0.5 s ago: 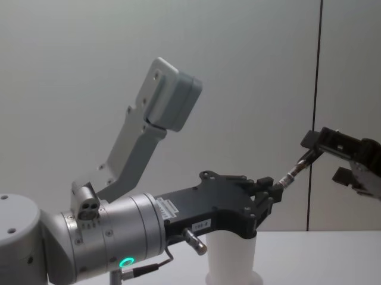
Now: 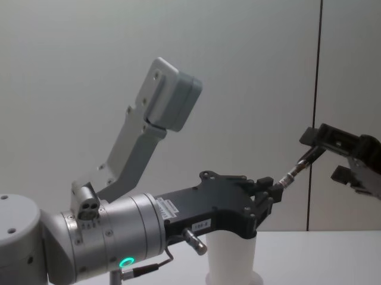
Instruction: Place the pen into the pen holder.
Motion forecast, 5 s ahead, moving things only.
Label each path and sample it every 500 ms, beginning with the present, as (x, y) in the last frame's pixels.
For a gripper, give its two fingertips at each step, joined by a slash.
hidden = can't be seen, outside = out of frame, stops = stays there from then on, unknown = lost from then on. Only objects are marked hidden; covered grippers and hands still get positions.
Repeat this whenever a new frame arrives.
black pen: (295, 171) (296, 170) (297, 170) (298, 169) (298, 166) (298, 163) (284, 161) (270, 160) (257, 163) (247, 172) (238, 182)
left gripper: (269, 183)/(279, 188) (269, 183)/(279, 189) (269, 183)/(280, 189) (267, 181)/(283, 191) (260, 177)/(292, 198) (253, 173)/(302, 204) stops
right gripper: (304, 138)/(336, 174) (310, 136)/(332, 161) (316, 135)/(328, 149) (321, 133)/(325, 137) (320, 128)/(324, 132) (320, 122)/(323, 126) (301, 121)/(305, 124) (282, 120)/(286, 122) (267, 123)/(271, 124) (256, 132)/(260, 134) (245, 142)/(249, 143)

